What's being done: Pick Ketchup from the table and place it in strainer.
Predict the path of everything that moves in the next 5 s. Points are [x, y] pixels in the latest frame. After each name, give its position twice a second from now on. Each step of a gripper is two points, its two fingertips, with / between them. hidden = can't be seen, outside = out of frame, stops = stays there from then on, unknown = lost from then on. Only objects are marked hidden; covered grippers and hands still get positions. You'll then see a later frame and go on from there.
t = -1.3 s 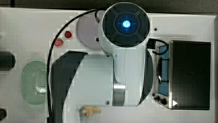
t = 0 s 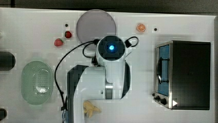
red ketchup bottle: hidden [100, 65] hidden hidden hidden hidden hidden [50, 73] [35, 77] [39, 79] [42, 80]
robot gripper: [118, 54]/[102, 58] [113, 61]/[99, 65] [111, 62]/[100, 65] [109, 62]/[101, 64] [108, 61]/[100, 63] [103, 60]/[95, 62] [82, 62]/[71, 64] [56, 72]/[44, 72] [41, 81]/[31, 81] [45, 81]/[33, 80] [50, 76]/[34, 76]

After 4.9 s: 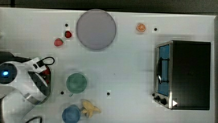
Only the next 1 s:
robot gripper: [49, 79]/[34, 78] [56, 68]/[36, 68] [100, 69]/[70, 68]

